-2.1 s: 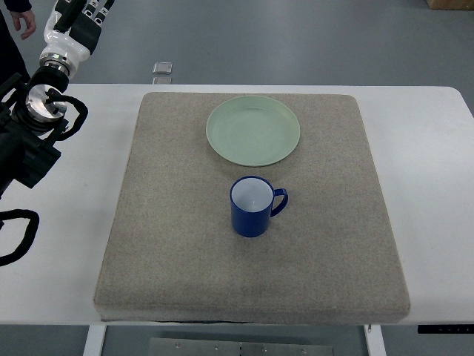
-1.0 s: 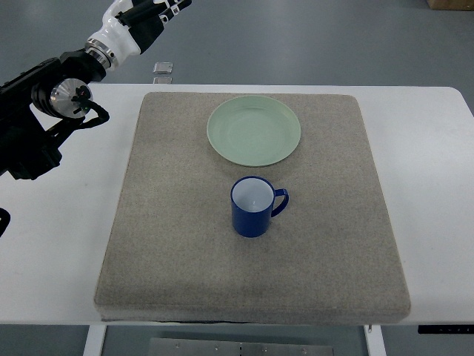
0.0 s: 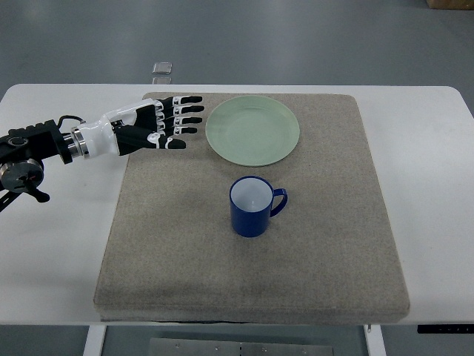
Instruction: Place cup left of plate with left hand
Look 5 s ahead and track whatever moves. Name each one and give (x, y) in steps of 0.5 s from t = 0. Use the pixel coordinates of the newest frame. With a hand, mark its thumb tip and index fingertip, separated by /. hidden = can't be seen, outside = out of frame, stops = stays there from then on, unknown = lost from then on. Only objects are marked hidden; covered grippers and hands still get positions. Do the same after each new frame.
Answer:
blue mug: (255, 206) (255, 206) (255, 206) (255, 206) (255, 206) (255, 206) (255, 206) (255, 206) (253, 210) (253, 202) (237, 171)
black and white robot hand: (185, 145)/(202, 99) (187, 168)/(204, 122) (197, 189)/(215, 143) (212, 200)/(233, 153) (228, 210)/(251, 161) (237, 218)/(263, 168) (242, 223)/(268, 173) (247, 226)/(275, 176) (250, 222)/(275, 184) (252, 207)/(274, 177) (240, 175)/(255, 144)

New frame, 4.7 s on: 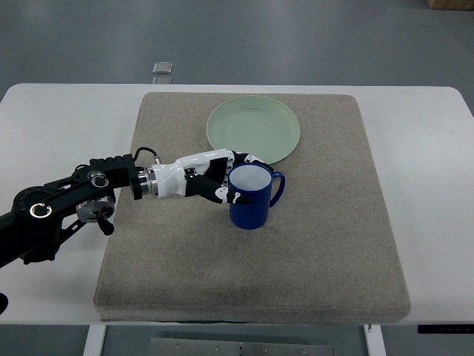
blue mug: (253, 196) (227, 156) (204, 144) (181, 133) (159, 122) stops
black and white robot hand: (253, 200)/(273, 170) (231, 159)/(242, 127) (211, 147)/(217, 116) (190, 134)/(191, 104) (170, 122)/(166, 93) (170, 122)/(166, 93) (170, 121)/(166, 92) (170, 122)/(164, 89) (172, 121)/(161, 82) (154, 92)/(137, 52) (122, 33)/(93, 10)

